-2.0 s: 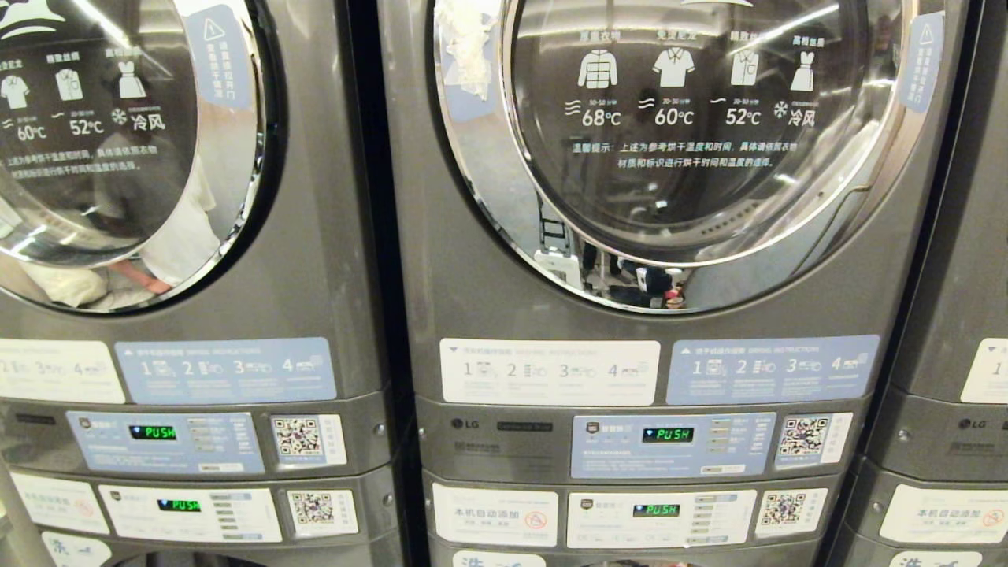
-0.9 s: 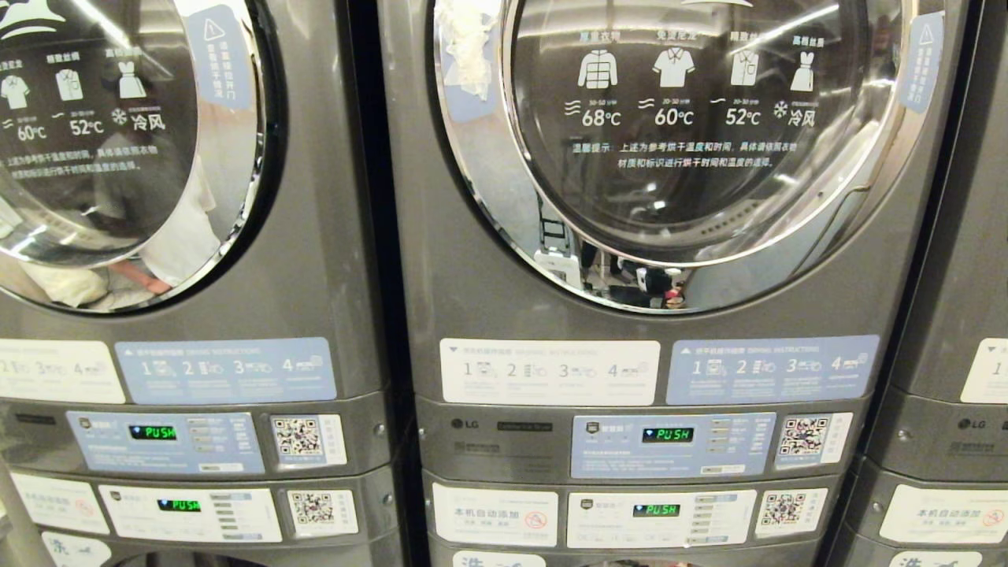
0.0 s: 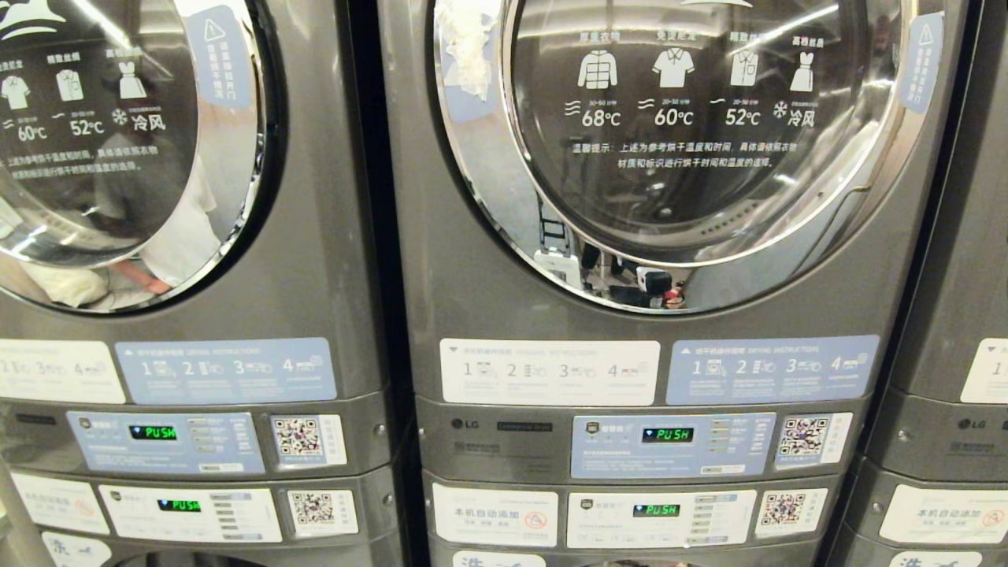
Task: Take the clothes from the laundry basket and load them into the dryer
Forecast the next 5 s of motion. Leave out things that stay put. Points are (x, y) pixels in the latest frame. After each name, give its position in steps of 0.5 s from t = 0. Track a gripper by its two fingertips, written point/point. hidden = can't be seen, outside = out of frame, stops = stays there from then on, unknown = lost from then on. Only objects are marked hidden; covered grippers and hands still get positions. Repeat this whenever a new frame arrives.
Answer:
right gripper: outside outside outside (783, 58)/(794, 36) (636, 32)/(646, 17) (505, 76)/(513, 67) (468, 107)/(476, 98) (456, 121)/(464, 113) (445, 136)/(453, 128) (439, 151)/(447, 143) (442, 145)/(451, 137)

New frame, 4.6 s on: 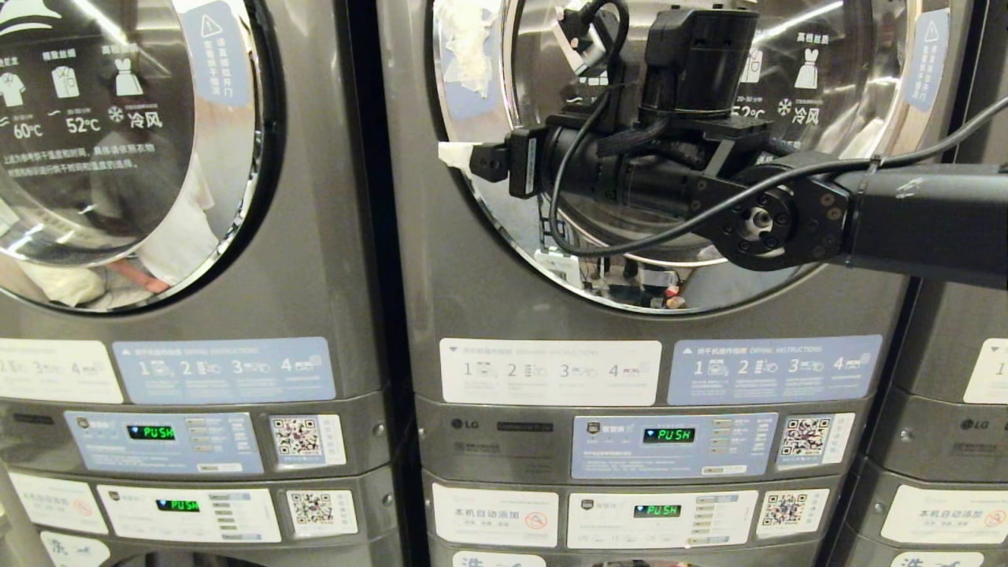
round dryer door with chrome rim: (685, 60) (684, 61) (690, 63) (719, 72) (808, 90) (941, 112) (980, 120) stops
right gripper: (438, 154)/(446, 146) (443, 143)/(453, 135) (464, 146)/(477, 133) (567, 162)/(568, 132) (690, 164)/(669, 120) outside outside outside outside outside outside

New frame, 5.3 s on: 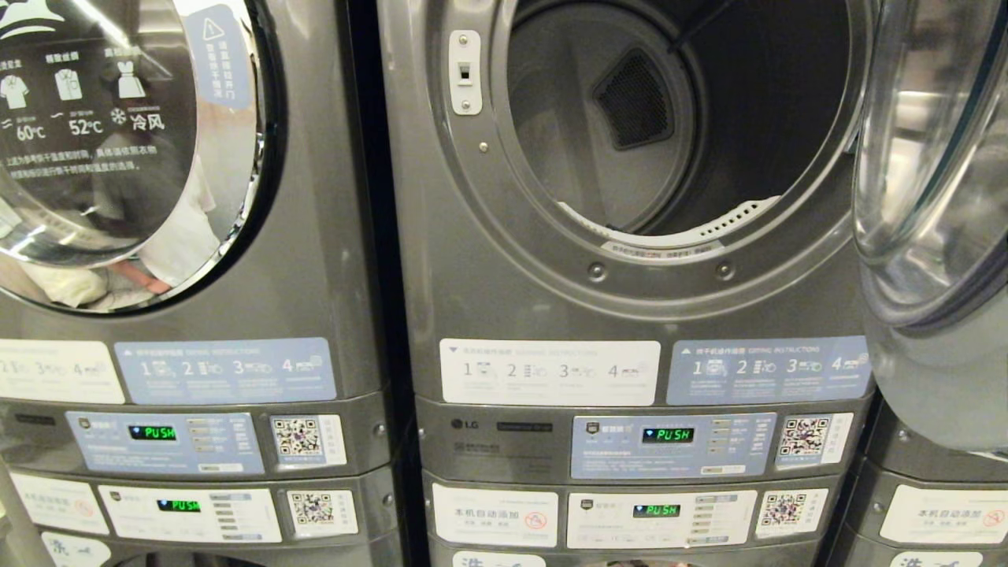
round dryer door with chrome rim: (980, 120) (980, 120) (980, 120) (980, 120) (980, 120) (980, 120) (939, 110) (889, 98) (781, 94) (666, 91) (497, 84)

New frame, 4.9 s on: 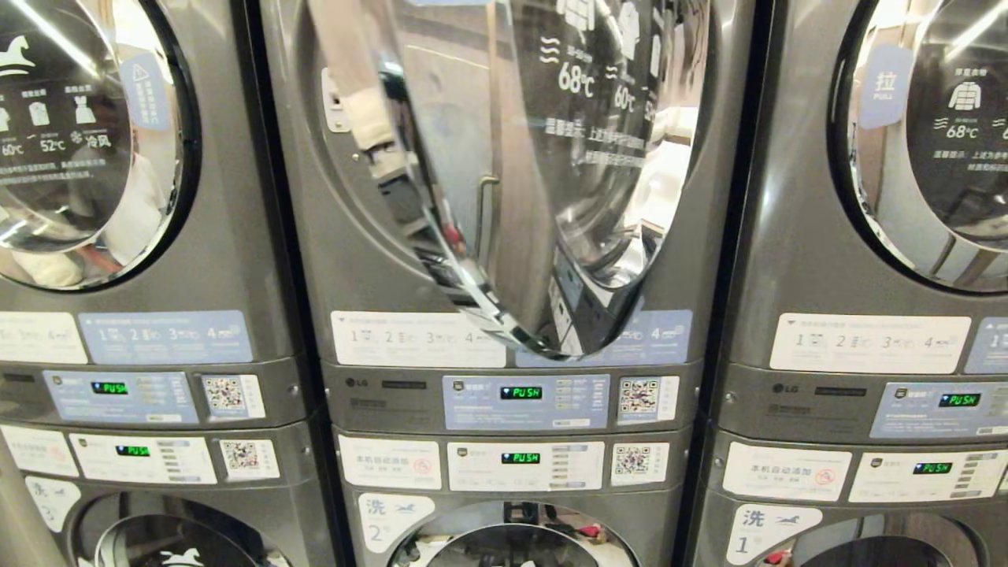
round dryer door with chrome rim: (517, 85) (366, 79) (332, 78) (306, 77) (280, 76) (287, 84) (297, 95) (306, 104) stops

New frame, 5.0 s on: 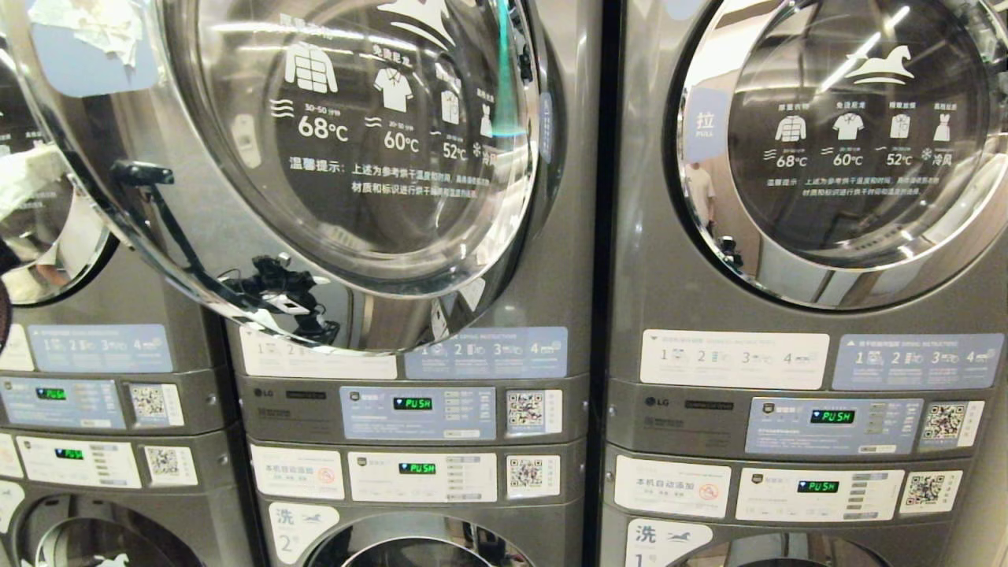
round dryer door with chrome rim: (306, 104) (323, 104) (381, 105) (441, 106) (561, 107) (766, 107) (783, 107) (778, 108) stops
left gripper: (66, 165)/(60, 151) (116, 177)/(109, 162) (229, 172)/(222, 156) (346, 167)/(340, 150) (482, 165)/(477, 149) (636, 184)/(633, 171) (559, 201)/(555, 191) (316, 293)/(310, 285) outside outside outside

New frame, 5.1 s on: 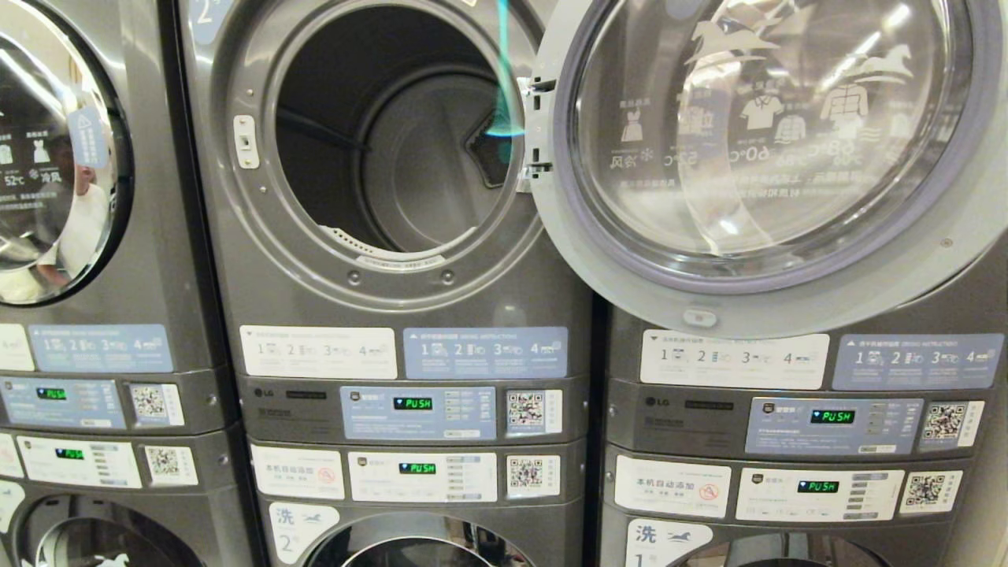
round dryer door with chrome rim: (773, 109) (773, 109) (773, 108) (773, 106) (774, 101) (775, 88) (776, 71) (776, 48) (774, 27) (767, 13) (758, 3)

